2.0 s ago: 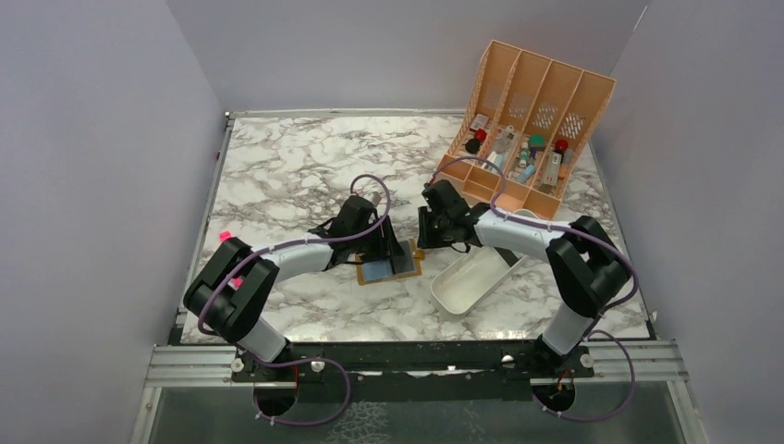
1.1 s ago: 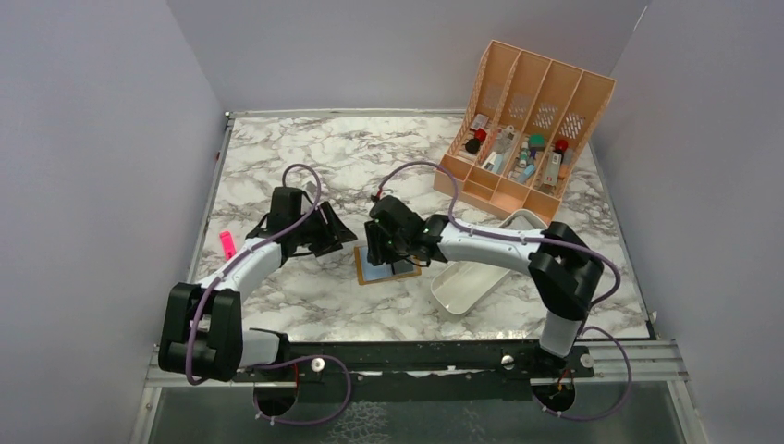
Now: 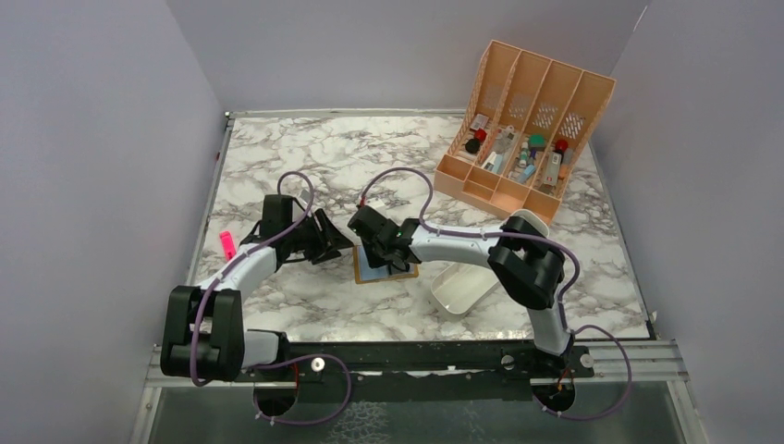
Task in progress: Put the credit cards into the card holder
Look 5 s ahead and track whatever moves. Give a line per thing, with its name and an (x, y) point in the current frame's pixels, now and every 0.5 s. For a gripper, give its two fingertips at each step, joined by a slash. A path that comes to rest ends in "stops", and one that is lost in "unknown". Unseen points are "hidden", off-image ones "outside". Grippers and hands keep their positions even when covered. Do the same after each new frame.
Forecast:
robot's left gripper: (341, 251)/(352, 243) (342, 256)/(352, 248) (345, 257)/(352, 252) (345, 257)/(351, 251) (345, 256)/(351, 251) (344, 257)/(353, 250) (348, 255)/(350, 253) (359, 259)/(361, 258) (371, 253)/(375, 250) (386, 246)/(391, 244) (385, 240)/(391, 238)
robot's right gripper: (372, 260)/(374, 259) (371, 261)/(371, 261) (370, 256)/(370, 256) (366, 258)/(375, 256) (366, 260)/(369, 259) (369, 261)/(369, 261) (370, 255)/(370, 255) (367, 256)/(367, 256) (374, 254)/(382, 254) (408, 221)/(425, 217) (460, 212)/(479, 205)

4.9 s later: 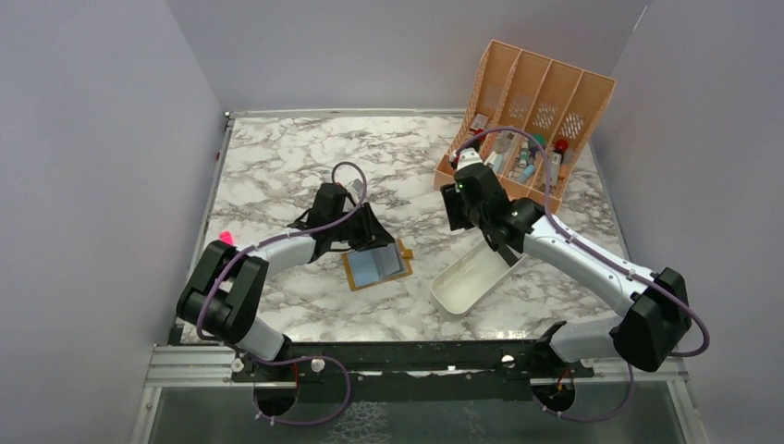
black credit card: (507, 254) (507, 254) (507, 254) (507, 254) (507, 254) (507, 254) (507, 251) (492, 236) (454, 218) (411, 220) (399, 225)
robot's left gripper: (388, 242)/(393, 239) (384, 248)/(387, 247) (388, 253)/(391, 252) (373, 229)/(380, 227) (362, 230)/(370, 228) (360, 231)/(369, 229) (363, 231)/(373, 229) (379, 236)/(388, 233) (393, 234)/(401, 229) (397, 230)/(404, 226) (399, 230)/(399, 230)
robot's right gripper: (452, 213)/(471, 207) (481, 221)/(498, 210) (496, 234)/(513, 223) (499, 243)/(515, 231) (506, 251)/(517, 240) (510, 245)/(514, 242) (509, 241)/(510, 241) (499, 233)/(499, 233) (449, 212)/(449, 212) (419, 218)/(419, 218) (411, 222)/(413, 222)

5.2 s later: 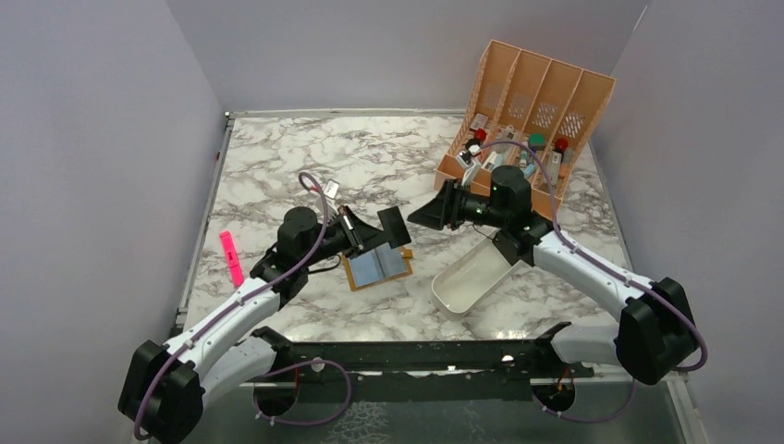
black credit card: (394, 227) (373, 254) (371, 262) stops
robot's left gripper: (392, 235)/(392, 235) (371, 268)/(371, 268) (371, 269)/(371, 269) (373, 269)/(373, 269) (372, 272)/(372, 272) (373, 274)/(373, 274) (371, 273)/(371, 273) (371, 271)/(371, 271) (373, 271)/(373, 271) stops
robot's right gripper: (410, 217)/(418, 215) (411, 235)/(420, 233) (404, 248)/(412, 245) (401, 250)/(407, 248) stops

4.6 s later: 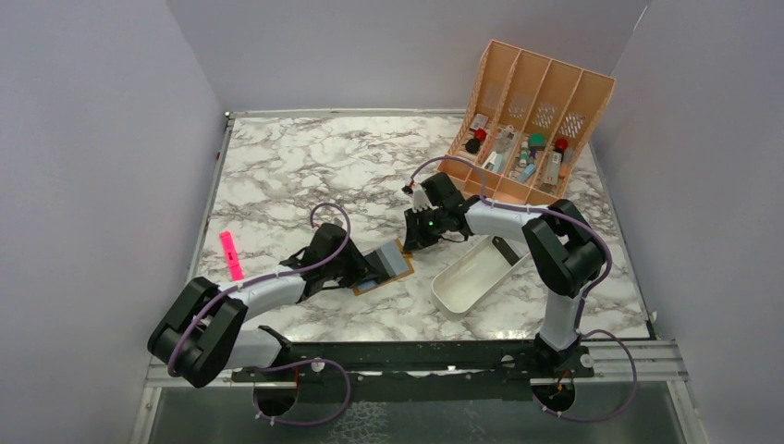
black credit card: (375, 266) (375, 267) (376, 266) (380, 264) (382, 264) (386, 263) (391, 262) stops
robot's left gripper: (374, 275)/(378, 272) (371, 274)/(379, 268) (376, 270)/(384, 265) (382, 265)/(391, 260) (379, 264)/(391, 258) (374, 265)/(388, 258) (381, 259)/(395, 253) (383, 257)/(397, 252) (373, 249)/(388, 244) (339, 261)/(351, 255) (348, 263)/(357, 259)
robot's right gripper: (404, 251)/(406, 250) (404, 251)/(406, 250) (404, 251)/(406, 250) (404, 251)/(405, 250) (404, 251)/(405, 250) (404, 252)/(405, 251) (404, 252)/(405, 251) (407, 250)/(410, 249) (405, 236)/(409, 235) (372, 254)/(380, 251) (383, 246)/(392, 242)

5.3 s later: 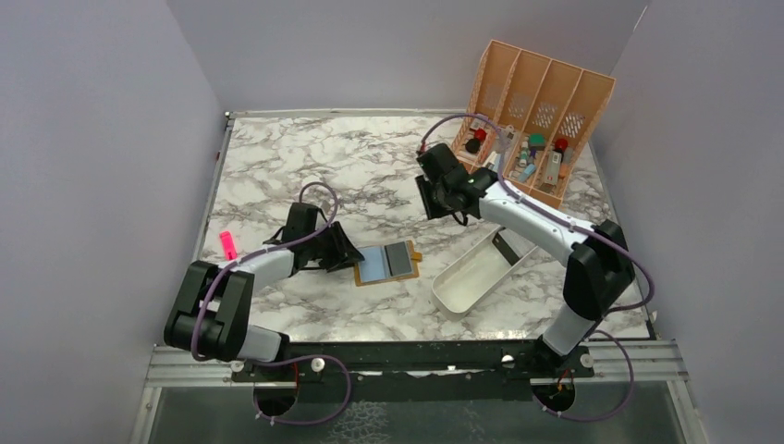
black credit card: (505, 250) (505, 250) (505, 250) (505, 250) (506, 249) (507, 249) (507, 249) (508, 248) (508, 247) (501, 238) (481, 217)
robot's left gripper: (355, 262)/(363, 257) (358, 252)/(368, 246) (353, 240)/(366, 236) (352, 249)/(365, 245) stops
robot's right gripper: (428, 212)/(438, 209) (487, 221)/(498, 216) (501, 245)/(514, 236) (502, 243)/(515, 233) (507, 242)/(516, 235) (510, 237)/(517, 232) (512, 235)/(515, 233) (512, 234)/(515, 232) (512, 230)/(515, 228) (509, 230)/(510, 229) (496, 212)/(496, 212)

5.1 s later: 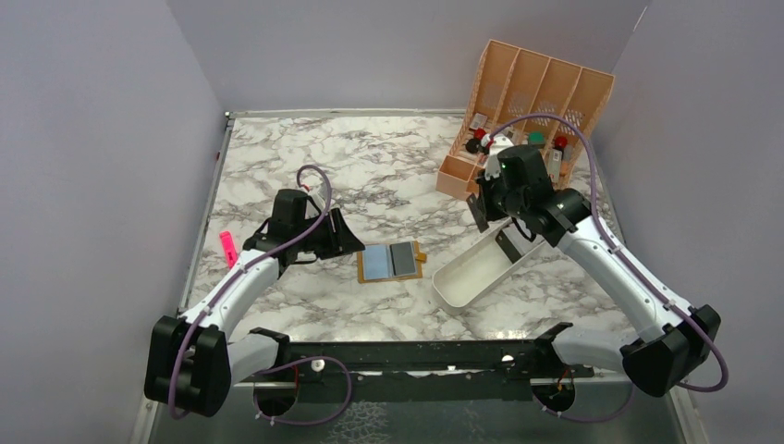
black credit card: (477, 212) (429, 222) (396, 246) (393, 253) (391, 256) (389, 261) (389, 261) (385, 263) stops
robot's left gripper: (353, 249)/(363, 246) (357, 250)/(357, 250) (361, 257)/(361, 257) (361, 260)/(361, 260) (361, 261)/(361, 261) (362, 262)/(362, 262) (362, 262)/(362, 262) (363, 266)/(363, 266) stops
robot's right gripper: (479, 203)/(479, 203) (430, 218)/(430, 218) (401, 237)/(401, 237) (399, 243)/(399, 243) (396, 247)/(396, 247) (394, 252)/(394, 252) (397, 252)/(397, 252) (391, 253)/(391, 253) (383, 253)/(394, 254) (373, 255)/(384, 256) (374, 257)/(387, 257)

